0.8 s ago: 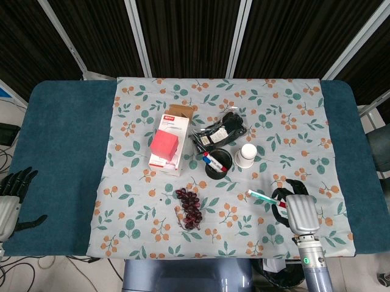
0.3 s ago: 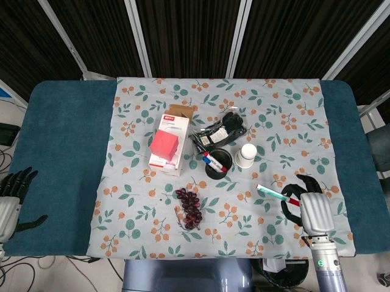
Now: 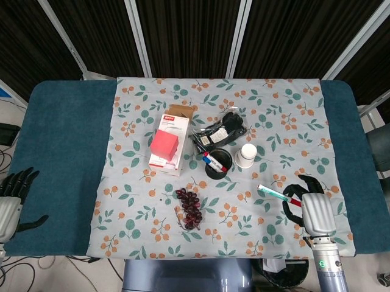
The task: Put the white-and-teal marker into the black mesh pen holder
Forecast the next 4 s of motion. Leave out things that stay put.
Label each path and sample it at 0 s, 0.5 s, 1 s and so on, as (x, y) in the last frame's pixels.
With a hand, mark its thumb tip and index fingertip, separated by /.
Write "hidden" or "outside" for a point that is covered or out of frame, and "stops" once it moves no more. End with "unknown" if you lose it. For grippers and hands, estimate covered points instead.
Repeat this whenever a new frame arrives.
white-and-teal marker with red cap: (280, 195) (275, 194) (256, 174) (245, 156) (244, 156) (244, 162) (234, 162) (224, 154) (223, 154)
right robot hand: (284, 201)/(283, 193) (280, 199)/(279, 191) (262, 179)/(260, 170) (244, 161)/(242, 151) (239, 162)/(236, 153) (236, 168)/(233, 159) (224, 169)/(213, 153) (211, 165)/(207, 156) (229, 165)/(223, 148)

